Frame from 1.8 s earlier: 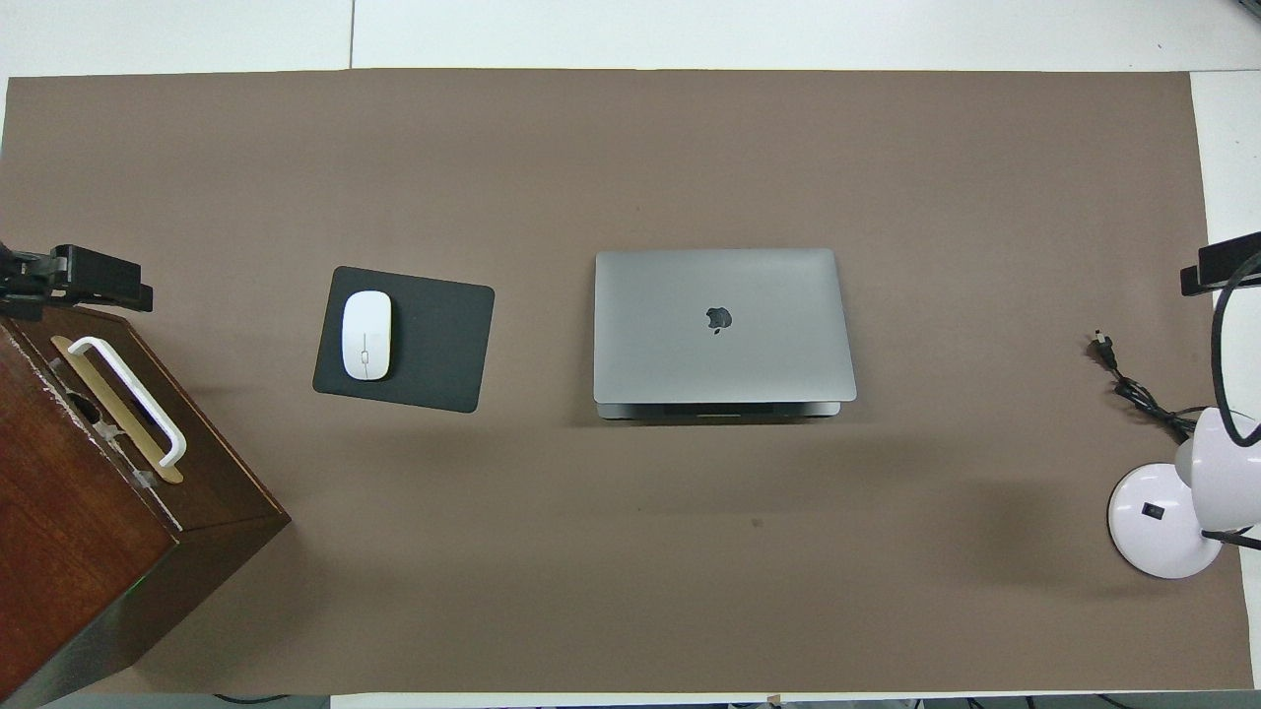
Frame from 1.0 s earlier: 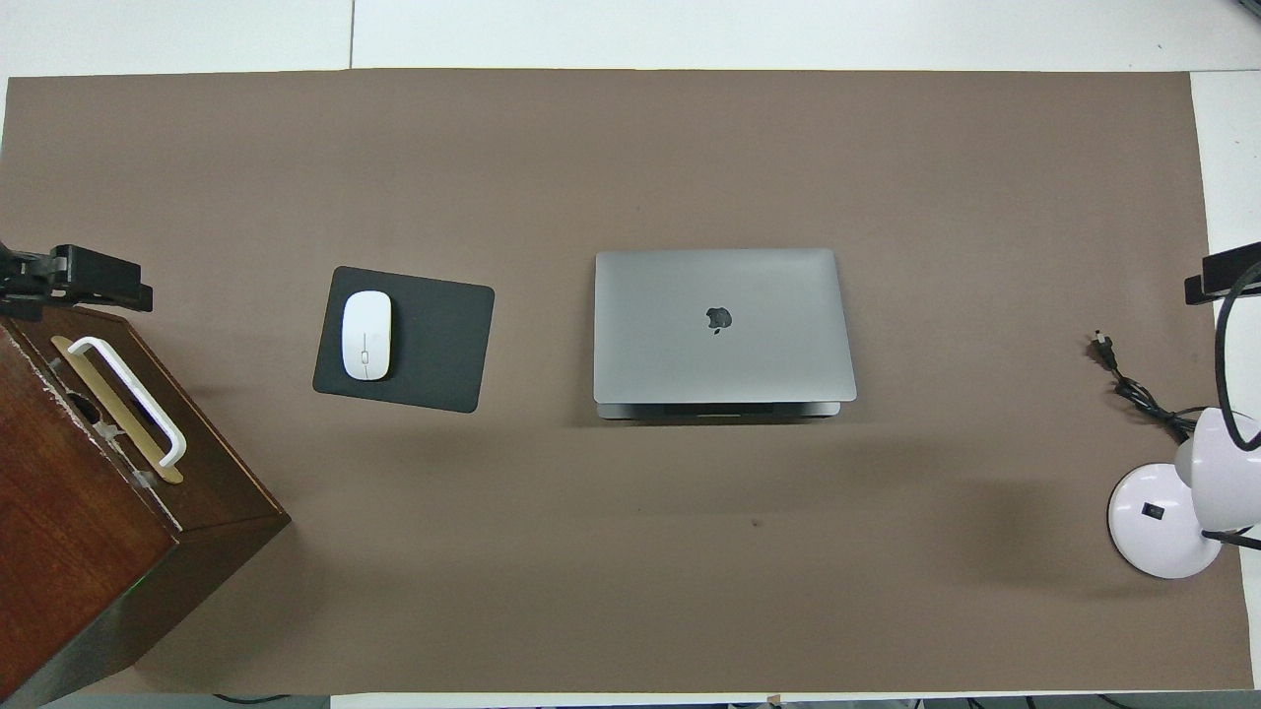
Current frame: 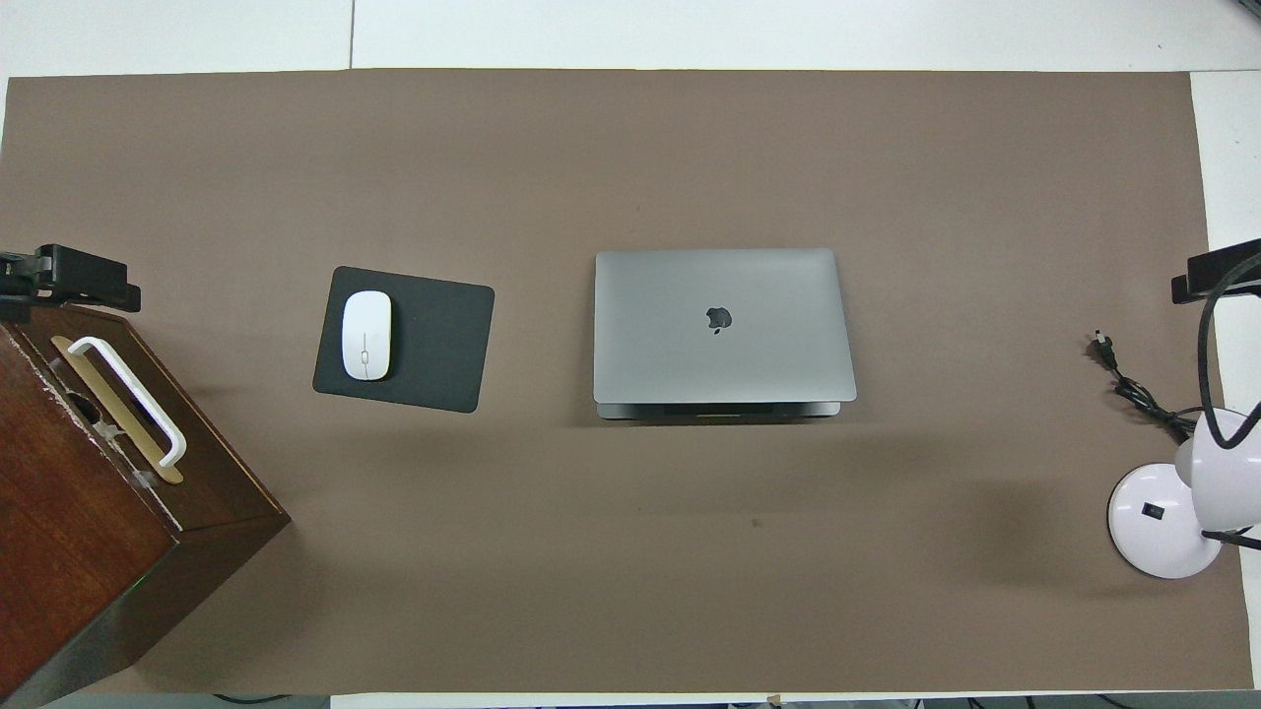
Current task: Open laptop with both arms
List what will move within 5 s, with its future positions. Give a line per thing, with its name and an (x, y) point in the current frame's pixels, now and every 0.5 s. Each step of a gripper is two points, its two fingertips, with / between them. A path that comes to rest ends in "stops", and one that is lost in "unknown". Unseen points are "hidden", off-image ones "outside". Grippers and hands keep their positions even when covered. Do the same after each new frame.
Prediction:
left gripper: (138, 295)/(138, 307) (136, 292)/(136, 305) (137, 290)/(137, 304) (136, 291)/(136, 304) (119, 290)/(119, 304) (114, 290)/(114, 304) (209, 302)/(209, 314) (305, 330)/(305, 343) (387, 382)/(384, 398) (448, 422)/(446, 438) (537, 464)/(541, 480)
right gripper: (1172, 284)/(1172, 299) (1165, 303)/(1165, 319) (1148, 319)/(1148, 335) (1140, 326)/(1140, 342) (1104, 329)/(1104, 345) (1056, 334)/(1056, 349) (953, 346)/(951, 360) (867, 365)/(863, 377) (827, 397)/(823, 409) (808, 426)/(804, 438) (782, 437)/(776, 451)

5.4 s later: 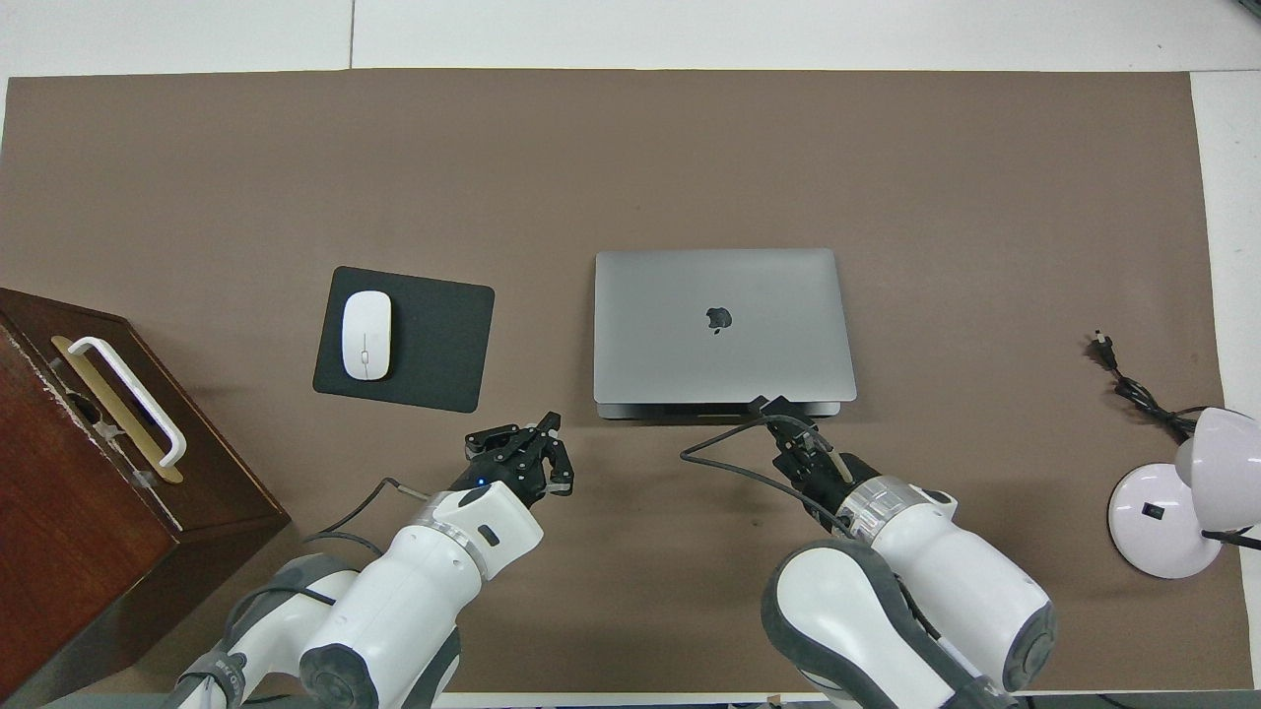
left gripper: (565, 473)/(569, 488) (589, 469)/(592, 484) (610, 451)/(612, 465) (624, 434)/(628, 448) (622, 423)/(630, 438) (619, 413)/(629, 428) (614, 401)/(624, 412) (613, 392)/(623, 400) stops
right gripper: (778, 435)/(772, 449) (785, 428)/(779, 442) (792, 420)/(786, 434) (790, 405)/(783, 417) (790, 397)/(782, 408) (791, 389)/(783, 399) (791, 378)/(783, 388) (788, 366)/(780, 378) (794, 329)/(786, 342) (800, 289)/(792, 302) (803, 246)/(794, 259)

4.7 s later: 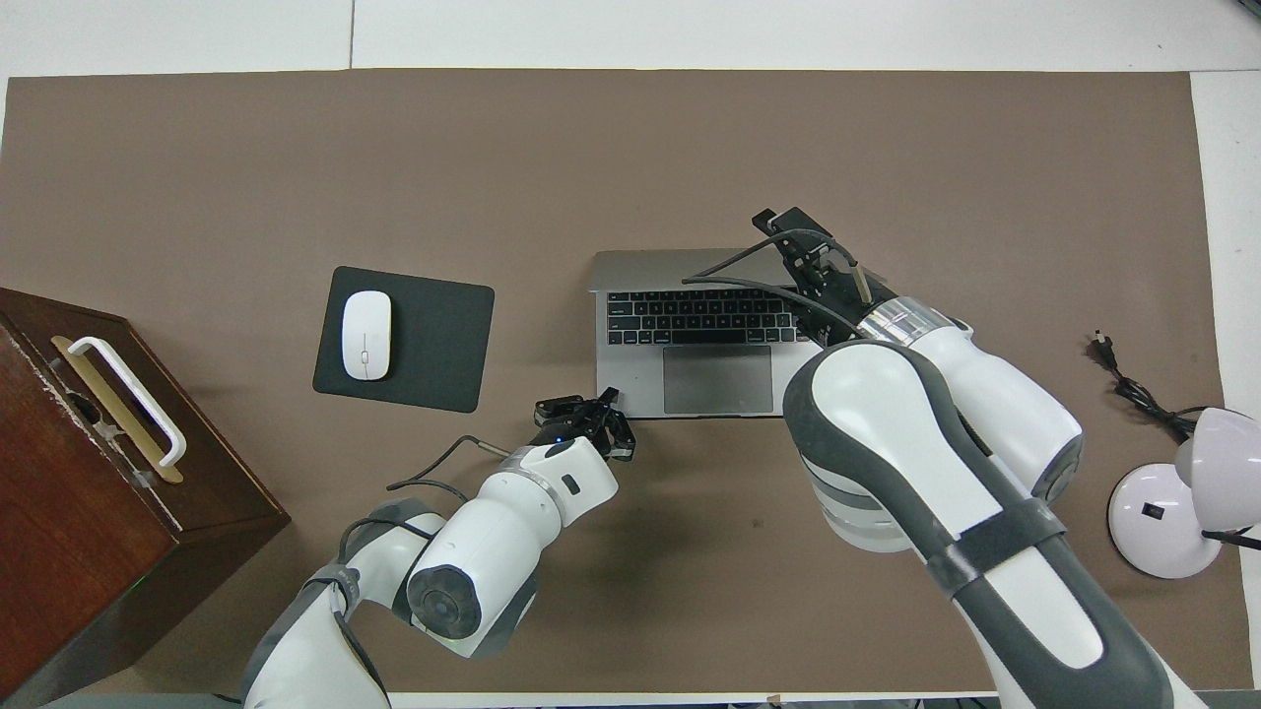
silver laptop: (721, 331) (722, 314) (723, 297) (723, 282) stops
left gripper: (611, 392)/(619, 396) (611, 392)/(619, 396) (611, 392)/(619, 396) (611, 392)/(619, 396) (611, 392)/(619, 396) (611, 392)/(619, 396) (611, 392)/(619, 396) (611, 390)/(619, 394) (611, 378)/(620, 384) (620, 385)/(623, 404) (585, 375)/(585, 391)
right gripper: (802, 276)/(794, 289) (803, 225)/(794, 238) (802, 184)/(792, 196) (801, 157)/(792, 169) (797, 145)/(787, 157) (760, 162)/(750, 174) (688, 195)/(677, 207) (678, 176)/(662, 189) (699, 125)/(669, 139) (812, 4)/(778, 12) outside

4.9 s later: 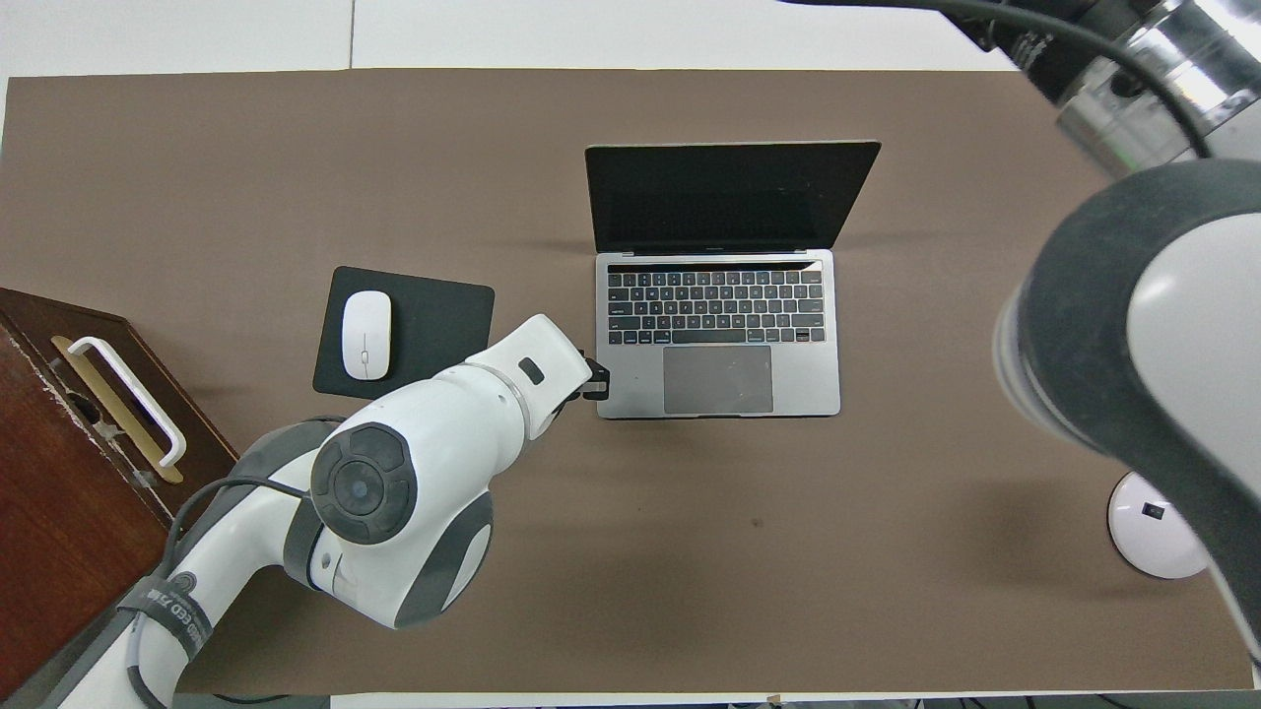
left gripper: (605, 378)/(605, 394) (471, 359)/(471, 374) (440, 355)/(440, 370) (292, 339)/(292, 353) (210, 326)/(210, 340) (100, 308)/(100, 322) (125, 321)/(125, 335) (139, 328)/(139, 342) (135, 303)/(135, 316) stops
right gripper: outside outside (1070, 12)/(1070, 31) (1157, 269)/(1162, 288) (1187, 288)/(1190, 307) (1186, 300)/(1186, 318) (1253, 338)/(1253, 358) (1253, 328)/(1253, 348) (1251, 329)/(1251, 348) (1241, 327)/(1241, 345) (1234, 318)/(1234, 336)

